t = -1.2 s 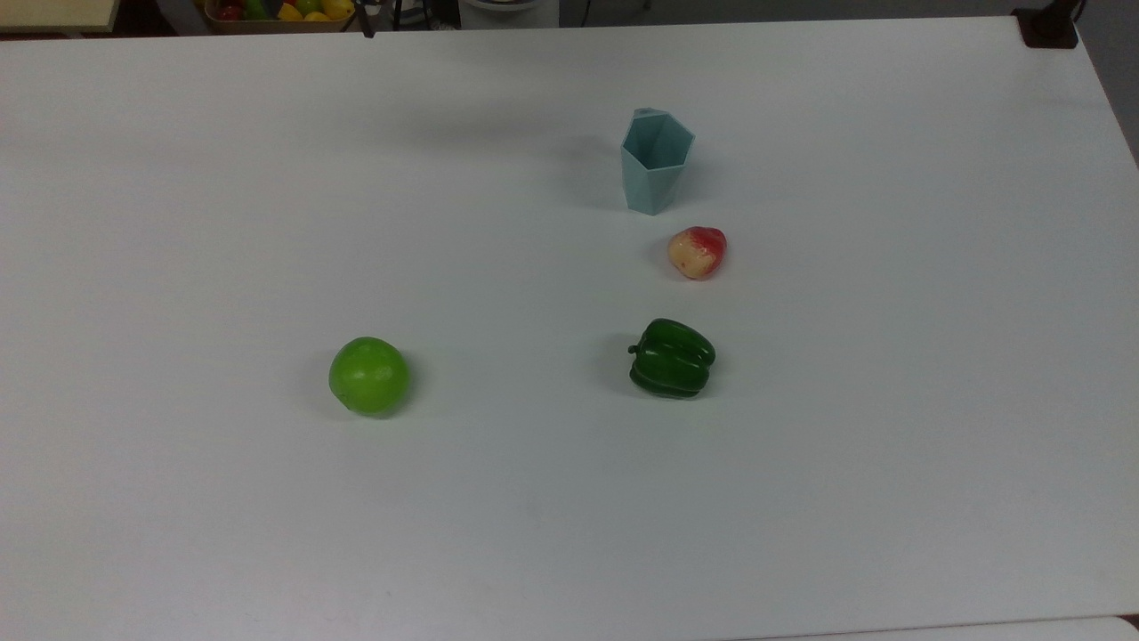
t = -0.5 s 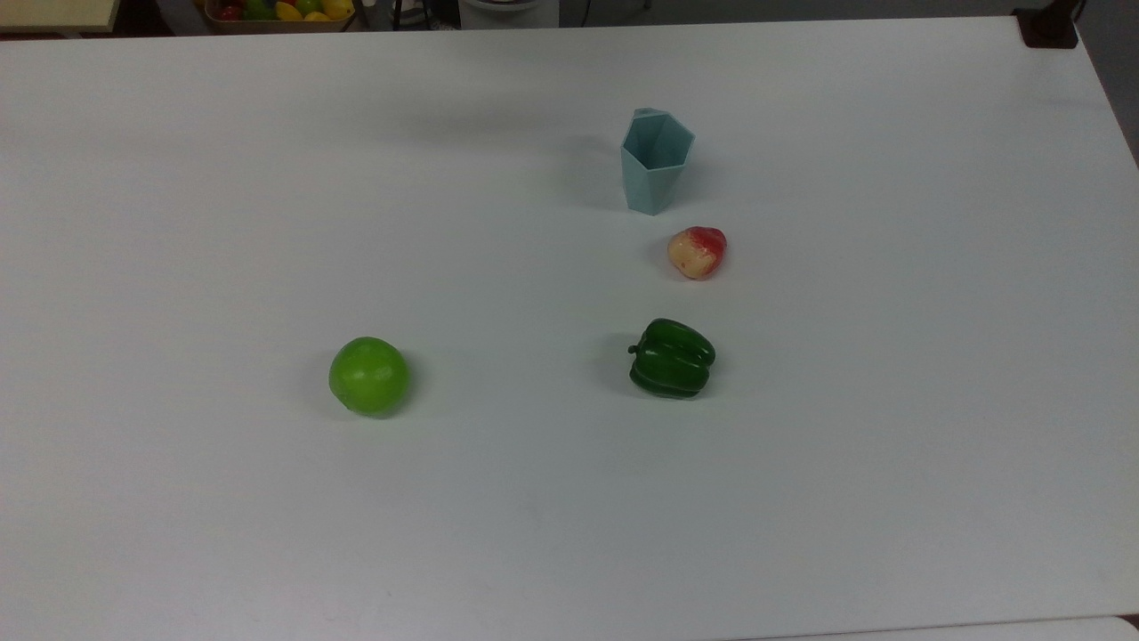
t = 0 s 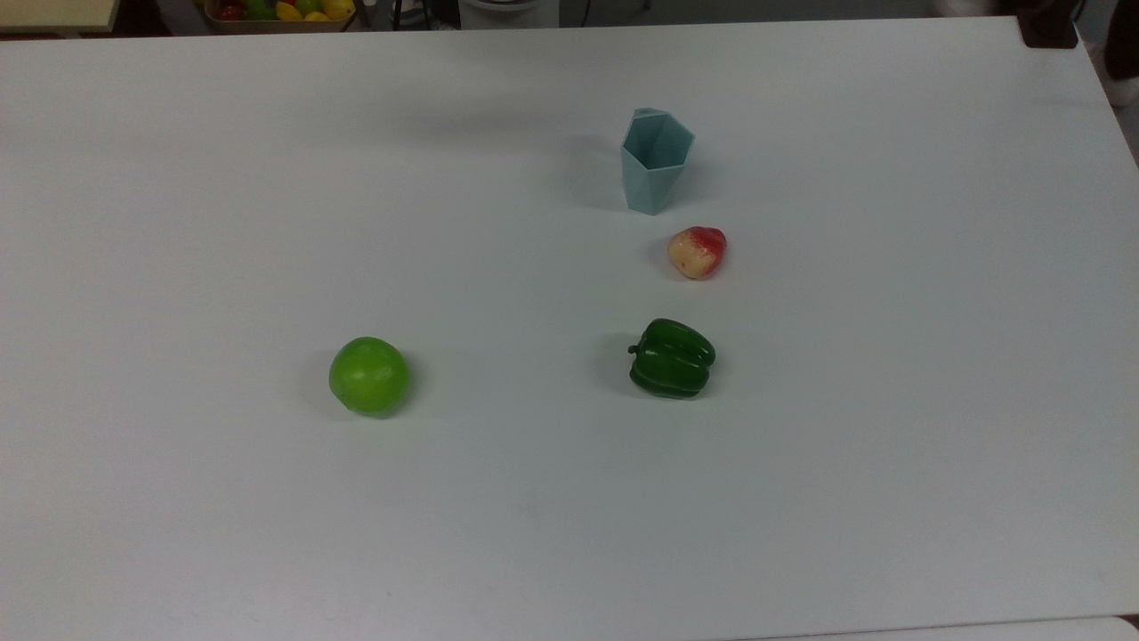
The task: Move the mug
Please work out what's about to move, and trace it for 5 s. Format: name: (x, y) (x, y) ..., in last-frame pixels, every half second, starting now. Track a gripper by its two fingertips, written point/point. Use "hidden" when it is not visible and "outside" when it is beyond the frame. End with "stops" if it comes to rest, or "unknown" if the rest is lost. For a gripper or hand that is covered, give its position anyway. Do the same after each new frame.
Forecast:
light blue faceted mug: (655, 160) (655, 160) (655, 160) (655, 160) (655, 160) (655, 160) (655, 160) (655, 163) (658, 169) (638, 161) (532, 147)
gripper: outside/(363, 9) (314, 1)/(401, 12) (435, 12)/(526, 10) (522, 46)/(605, 38) (575, 84)/(652, 74) (609, 93)/(680, 83) (625, 127)/(675, 121) (632, 144)/(666, 141) (643, 145)/(661, 143) (646, 129)/(666, 128) (511, 112)/(533, 114)

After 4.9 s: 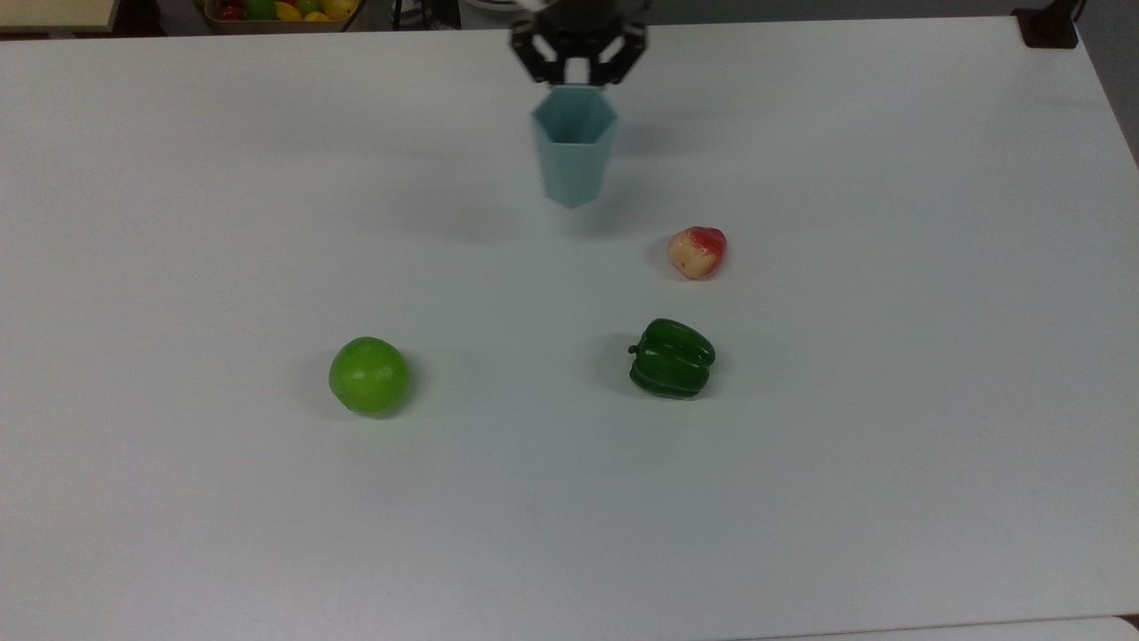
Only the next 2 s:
light blue faceted mug: (573, 144) (420, 155) (409, 192) (425, 208) (429, 208)
gripper: (564, 108)/(585, 109) (410, 115)/(430, 117) (415, 156)/(435, 158) (429, 175)/(449, 176) (413, 167)/(473, 172)

